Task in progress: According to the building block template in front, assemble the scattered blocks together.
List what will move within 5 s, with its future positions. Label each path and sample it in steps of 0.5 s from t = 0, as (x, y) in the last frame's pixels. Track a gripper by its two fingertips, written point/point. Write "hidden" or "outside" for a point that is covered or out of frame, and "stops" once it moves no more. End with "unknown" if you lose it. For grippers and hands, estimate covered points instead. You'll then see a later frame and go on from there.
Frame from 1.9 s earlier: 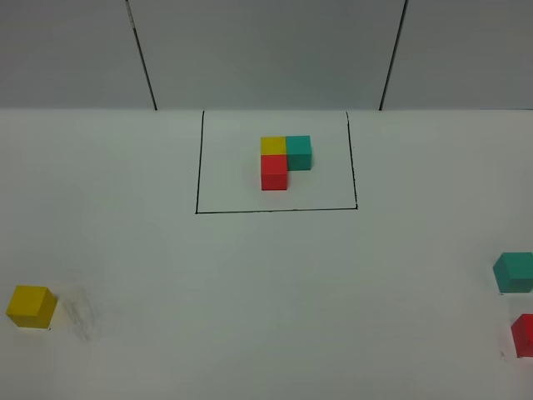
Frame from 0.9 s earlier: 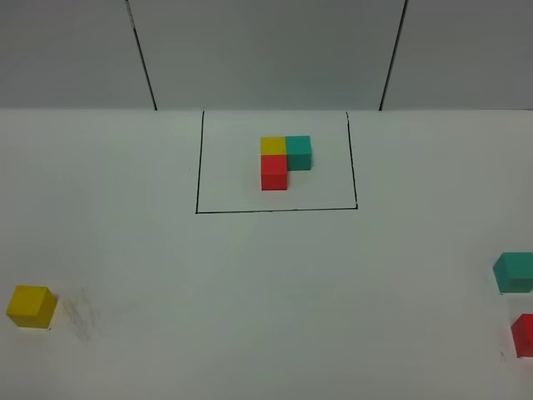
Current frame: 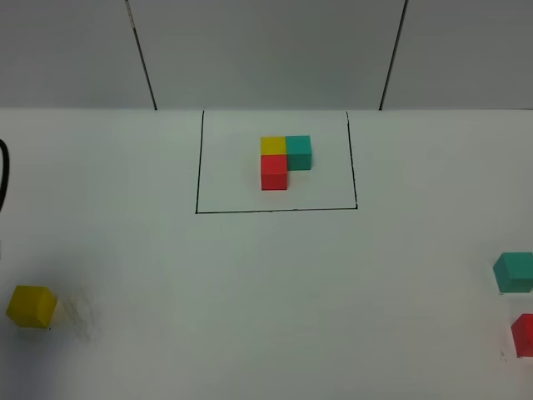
yellow block: (32, 307) (32, 307) (32, 307) (32, 307) (32, 307) (31, 304) (30, 289) (109, 260) (212, 257) (239, 277) (247, 288)
left gripper: outside (22, 287)/(0, 287) (37, 298)/(0, 298) (48, 302)/(0, 302) (52, 302)/(0, 302) (55, 311)/(6, 308) (50, 295)/(11, 292) (118, 271)/(99, 252) (211, 275)/(212, 244) (239, 295)/(240, 264) (247, 304)/(247, 274)

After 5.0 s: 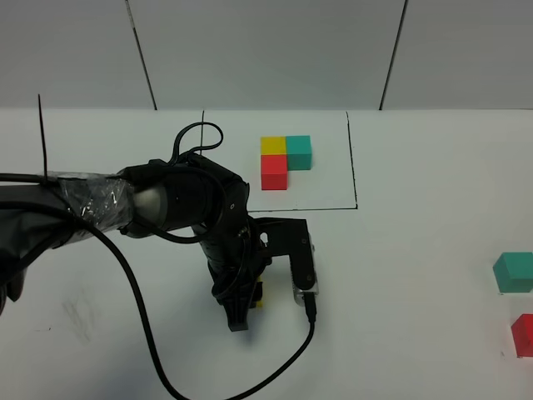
left gripper: (247, 304)/(247, 274) (246, 306)/(249, 272) (256, 305)/(256, 262) outside outside outside outside outside outside outside outside

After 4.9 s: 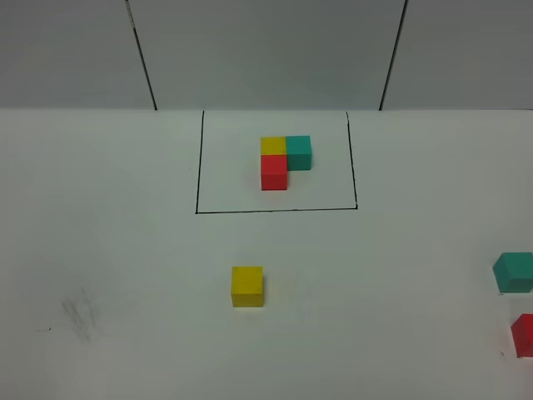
teal block: (515, 273) (515, 273) (515, 273) (515, 273) (515, 273) (515, 273) (515, 273) (514, 272) (503, 271) (446, 266) (358, 265)
right gripper: outside outside outside outside (530, 242)/(531, 242) (521, 257)/(531, 257) (499, 270)/(531, 269) (489, 282)/(531, 279) (489, 281)/(519, 273) (443, 282)/(453, 257) (359, 281)/(360, 253)

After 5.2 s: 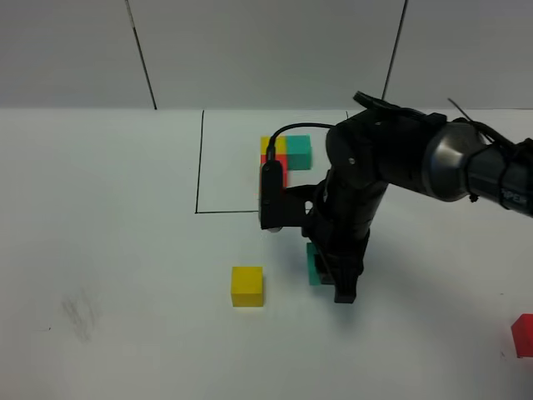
teal block: (323, 264) (312, 266) (299, 271) (287, 277) (281, 281) (275, 284) (271, 286) stops
right gripper: (325, 281)/(323, 252) (313, 282)/(312, 253) (300, 287)/(299, 258) (288, 293)/(287, 264) (282, 296)/(281, 267) (276, 300)/(275, 271) (272, 302)/(272, 272) (272, 304)/(272, 271) (276, 307)/(282, 266) (347, 298)/(375, 266) (461, 280)/(516, 272)

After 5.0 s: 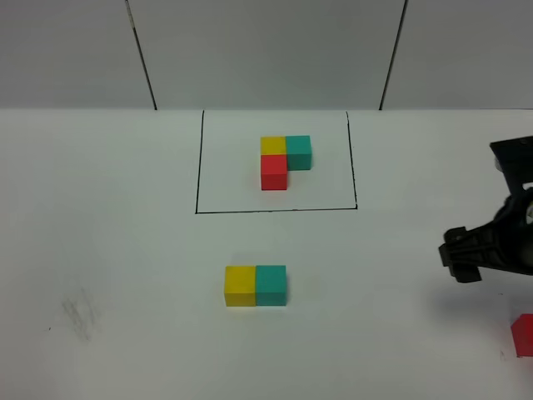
red block: (530, 335) (530, 335) (530, 335) (530, 335) (530, 335) (530, 335) (530, 335) (531, 332) (530, 327) (521, 326) hidden
right gripper: (461, 280)/(516, 272) (483, 303)/(525, 298) (505, 326)/(531, 324) (499, 334)/(531, 332) (500, 339)/(531, 337) (501, 345)/(531, 342) (509, 350)/(531, 345) (517, 346)/(531, 341) (516, 340)/(531, 335) (491, 342)/(522, 339) (392, 348)/(431, 345)

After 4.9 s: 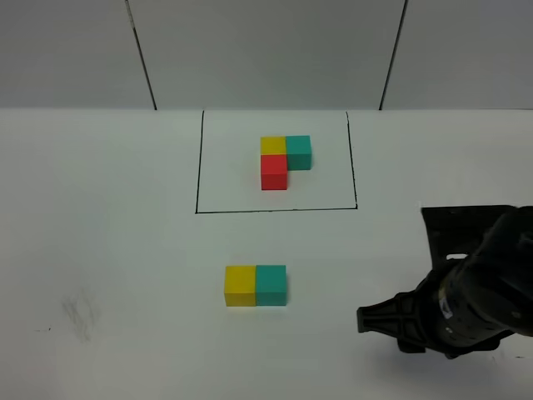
red block: hidden (311, 345) (287, 341) (242, 335) (238, 337) (240, 328) (238, 322) (238, 317) (240, 317) (241, 317) (236, 314)
right gripper: (405, 348)/(443, 344) (327, 353)/(366, 352) (268, 352)/(306, 351) (223, 348)/(261, 344) (218, 350)/(257, 346) (221, 341)/(259, 337) (220, 335)/(258, 332) (219, 331)/(257, 327) (221, 330)/(259, 327) (221, 330)/(259, 326) (217, 327)/(257, 323)

